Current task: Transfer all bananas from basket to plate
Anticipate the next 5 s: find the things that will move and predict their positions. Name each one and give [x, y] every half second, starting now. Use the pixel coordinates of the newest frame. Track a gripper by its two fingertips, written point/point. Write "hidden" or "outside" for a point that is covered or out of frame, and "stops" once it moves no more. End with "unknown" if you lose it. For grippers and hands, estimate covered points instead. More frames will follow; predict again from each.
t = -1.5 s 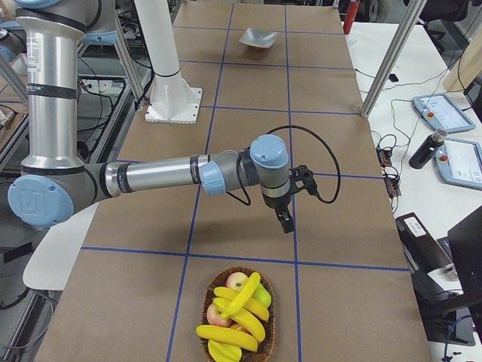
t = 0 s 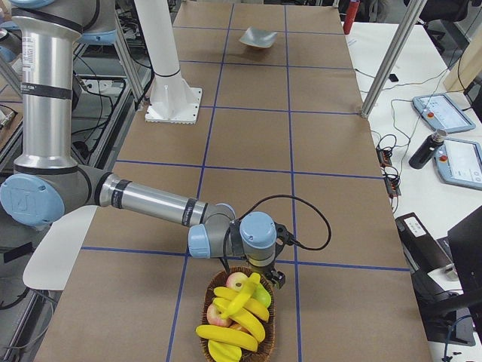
yellow banana: [242, 296] [241, 297] [241, 298] [246, 291] [268, 260] [290, 229] [297, 190] [293, 142] [288, 94] [284, 77] [281, 67]
robot's left gripper: outside/[261, 3] outside/[261, 3] outside/[261, 3] outside/[261, 3] outside/[261, 3] outside outside outside outside/[286, 1] [286, 12]/[281, 11] [276, 23]/[271, 18]
robot's right gripper: [253, 266]/[273, 283] [246, 279]/[266, 297] [242, 285]/[257, 299] [252, 282]/[262, 290] [271, 271]/[282, 279] [298, 234]/[307, 243] [304, 177]/[309, 186] [300, 121]/[301, 130] [288, 87]/[287, 95] [284, 69]/[281, 76] [282, 62]/[278, 69]

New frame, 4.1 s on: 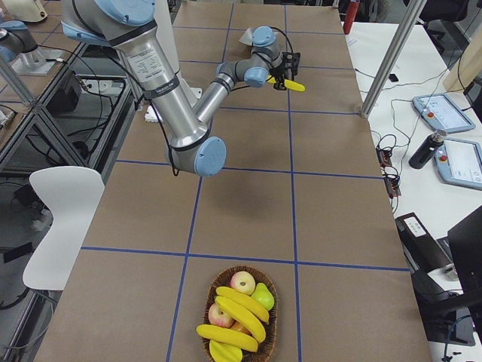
yellow banana: [287, 84] [284, 75] [280, 66] [277, 58] [275, 55] [273, 52] [271, 51] [269, 50] [267, 49] stops
robot's left gripper: [292, 1]/[286, 2] [284, 16]/[278, 14] [275, 24]/[270, 19] [270, 31]/[264, 25] [267, 36]/[260, 30] [260, 42]/[252, 35] [257, 43]/[248, 37] [255, 45]/[247, 38] [253, 46]/[246, 40] stops
robot's right gripper: [286, 82]/[285, 90] [283, 67]/[280, 74] [281, 61]/[278, 68] [277, 55]/[274, 63] [275, 51]/[272, 59] [272, 49]/[269, 57] [270, 48]/[267, 55] [268, 46]/[265, 53] [266, 46]/[263, 54] stops

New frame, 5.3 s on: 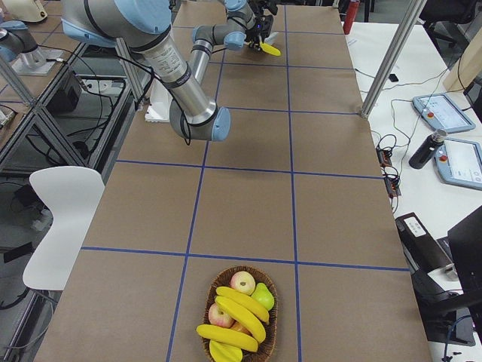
yellow banana: [265, 47] [264, 41] [263, 35] [262, 29] [261, 26] [263, 28] [261, 35] [258, 41] stops
robot's left gripper: [250, 46]/[246, 43] [250, 46]/[247, 44] [252, 40]/[250, 38] [249, 32]/[246, 31] [250, 31]/[247, 31] [254, 33]/[251, 34] [260, 32]/[254, 34] [269, 24]/[263, 25] [271, 23]/[265, 23] stops
robot's right gripper: [264, 39]/[261, 51] [273, 43]/[270, 61] [282, 81]/[281, 97] [281, 116]/[283, 132] [282, 146]/[289, 164] [273, 175]/[283, 195] [266, 197]/[276, 219] [258, 231]/[267, 257] [242, 283]/[245, 316] [232, 306]/[226, 341] [242, 298]/[231, 330]

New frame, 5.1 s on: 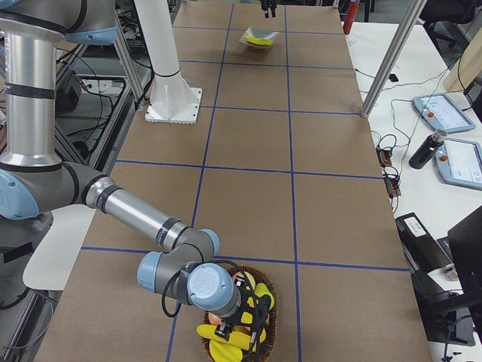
curved yellow banana: [242, 316] [242, 316] [242, 316] [242, 316] [242, 316] [242, 316] [245, 316] [252, 314] [266, 312] [285, 276] [305, 207]
robot's left gripper: [273, 22]/[266, 22] [273, 22]/[267, 22] [274, 22]/[267, 22] [273, 22]/[267, 22] [273, 22]/[267, 22] [273, 21]/[266, 22] [273, 21]/[266, 22] [273, 21]/[266, 22] [273, 22]/[267, 22] [274, 22]/[268, 22] [284, 21]/[280, 20]
robot's right gripper: [244, 296]/[233, 328] [246, 291]/[237, 320] [233, 291]/[222, 318] [227, 291]/[215, 317] [227, 293]/[215, 317] [229, 295]/[218, 319] [229, 298]/[224, 309] [233, 295]/[229, 307] [241, 301]/[237, 313] [267, 265]/[266, 277] [300, 194]/[303, 204]

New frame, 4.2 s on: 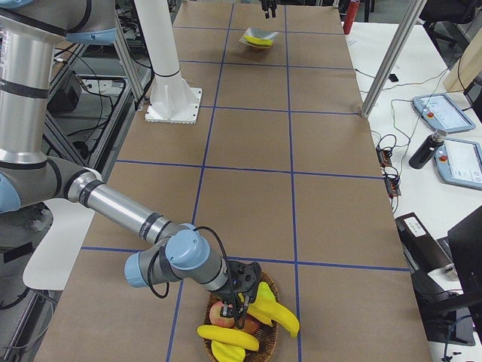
curved yellow banana: [274, 311] [294, 243] [315, 174] [326, 112] [311, 75] [295, 58] [288, 52] [284, 48] [283, 46] [278, 45] [271, 44]
robot's left gripper: [273, 22]/[267, 22] [278, 22]/[272, 22] [290, 21]/[287, 19] [295, 32]/[297, 27] [292, 46]/[299, 35] [288, 48]/[297, 37] [283, 51]/[292, 40] [280, 53]/[288, 42] [279, 54]/[283, 47] [279, 53]/[281, 48] [277, 54]/[280, 51]
robot's right gripper: [249, 294]/[246, 307] [284, 229]/[287, 241] [307, 161]/[311, 170] [306, 111]/[310, 119] [291, 77]/[294, 84] [276, 61]/[279, 68] [268, 55]/[272, 62] [266, 52]/[269, 59] [266, 49]/[269, 56] [268, 43]/[273, 56] [279, 52]/[284, 71]

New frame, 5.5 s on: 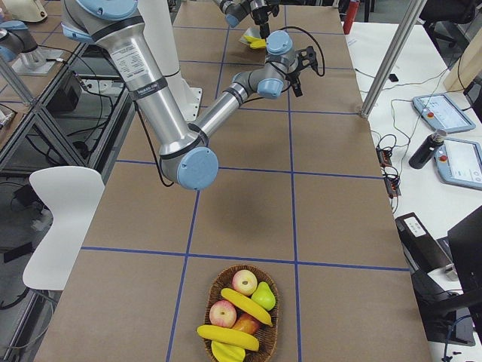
curved yellow banana: [264, 43] [264, 38] [264, 33] [263, 30] [262, 34] stops
robot's left gripper: [267, 50]/[268, 48] [262, 39]/[261, 39] [262, 34]/[261, 36] [263, 36]/[261, 38] [265, 31]/[260, 35] [270, 26]/[265, 29] stops
robot's right gripper: [295, 76]/[300, 94] [302, 111]/[310, 129] [296, 151]/[308, 170] [289, 167]/[302, 187] [286, 174]/[298, 195] [275, 217]/[287, 242] [259, 272]/[266, 302] [255, 297]/[250, 328] [258, 295]/[251, 323] [255, 297]/[248, 324] [252, 302]/[247, 323]

